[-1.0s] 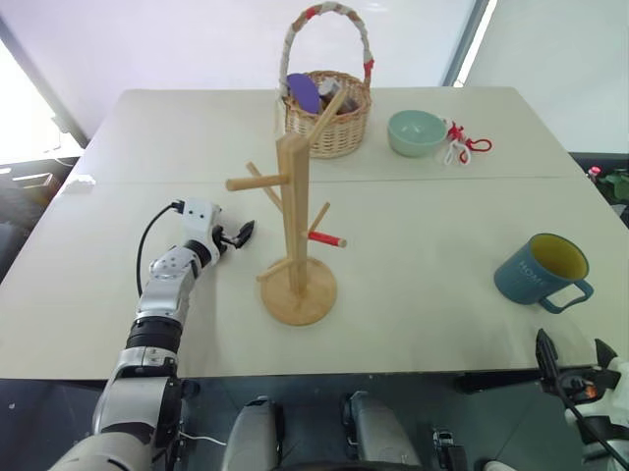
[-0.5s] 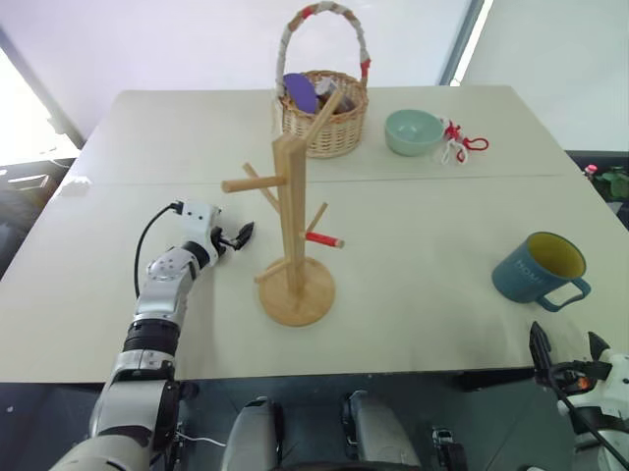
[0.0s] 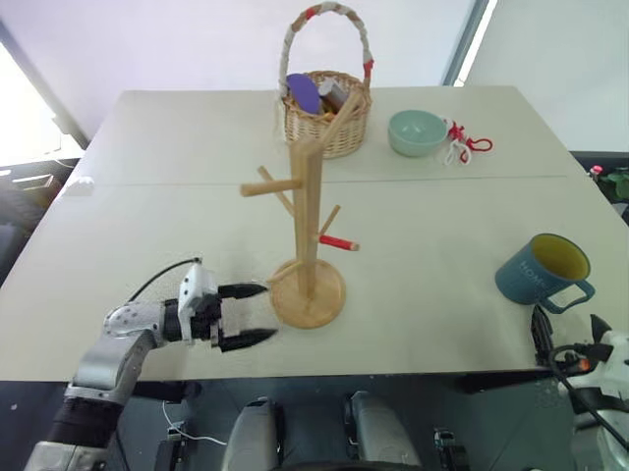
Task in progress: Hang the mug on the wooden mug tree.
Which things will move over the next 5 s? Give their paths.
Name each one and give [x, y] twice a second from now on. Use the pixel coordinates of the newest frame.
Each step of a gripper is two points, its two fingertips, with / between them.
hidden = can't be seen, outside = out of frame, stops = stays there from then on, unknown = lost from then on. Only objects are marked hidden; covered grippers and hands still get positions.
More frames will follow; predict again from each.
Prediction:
blue mug with yellow interior: [541, 270] [541, 270] [541, 270] [532, 276] [440, 275] [367, 289] [338, 295] [327, 280] [310, 282] [328, 276] [323, 277]
left gripper: [267, 288]/[277, 331] [284, 307]/[287, 358] [292, 315]/[296, 371] [291, 306]/[298, 361] [273, 283]/[284, 330] [258, 271]/[269, 315] [248, 256]/[255, 302] [243, 250]/[250, 298] [242, 248]/[250, 296] [239, 242]/[249, 288] [224, 225]/[245, 261]
right gripper: [537, 305]/[592, 314] [540, 298]/[594, 310] [542, 294]/[595, 307] [555, 291]/[568, 292] [472, 258]/[479, 252] [395, 251]/[401, 242] [362, 248]/[369, 239] [350, 239]/[355, 231] [334, 254]/[356, 197] [389, 237]/[421, 185] [432, 229]/[468, 202]

